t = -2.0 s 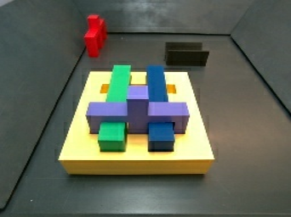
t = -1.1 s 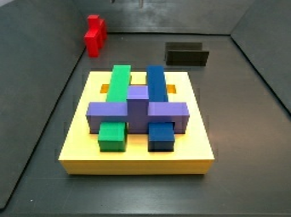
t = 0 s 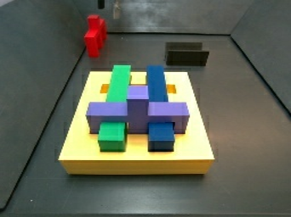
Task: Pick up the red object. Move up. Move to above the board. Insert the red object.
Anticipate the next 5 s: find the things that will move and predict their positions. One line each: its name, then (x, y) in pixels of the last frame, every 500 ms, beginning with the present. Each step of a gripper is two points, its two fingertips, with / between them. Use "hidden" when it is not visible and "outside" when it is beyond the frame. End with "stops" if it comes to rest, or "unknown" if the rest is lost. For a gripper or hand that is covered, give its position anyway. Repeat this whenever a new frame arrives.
red three-pronged block: (95, 36) (95, 36) (95, 36) (95, 36) (95, 36) (95, 36) (95, 36) (95, 36) (95, 36) (95, 35) (94, 27)
robot gripper: (101, 9)/(116, 18) (100, 10)/(108, 20) (98, 12)/(101, 22) (97, 14)/(93, 24) (98, 17)/(92, 26) (97, 19)/(92, 28) (96, 20)/(91, 30) (95, 22)/(93, 27) (95, 21)/(93, 26) (95, 21)/(94, 26) (94, 12)/(92, 17)

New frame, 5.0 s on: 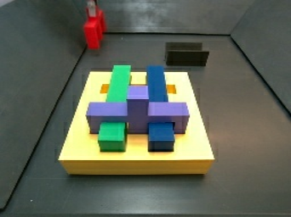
red three-pronged block: (94, 27) hidden hidden hidden (160, 1) (155, 1) (141, 1) (145, 2) (152, 11) (146, 30) (143, 39)
robot gripper: (94, 12)/(92, 17) outside outside outside outside outside outside outside outside (134, 12)/(160, 12) (132, 23)/(156, 23)

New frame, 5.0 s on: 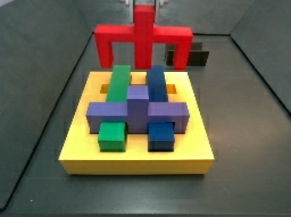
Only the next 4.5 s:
red three-pronged block: (143, 39) (143, 48) (141, 53) (140, 54) (137, 55) (136, 59) (136, 62) (139, 67) (140, 69) (137, 70)
robot gripper: (132, 23)/(156, 23) (132, 34)/(155, 34) (130, 39)/(153, 40) (129, 40)/(152, 41) (126, 41)/(150, 42) (126, 45)/(149, 46) (125, 49)/(148, 50) (129, 53)/(151, 54) (129, 56)/(151, 56) (126, 57)/(148, 57)

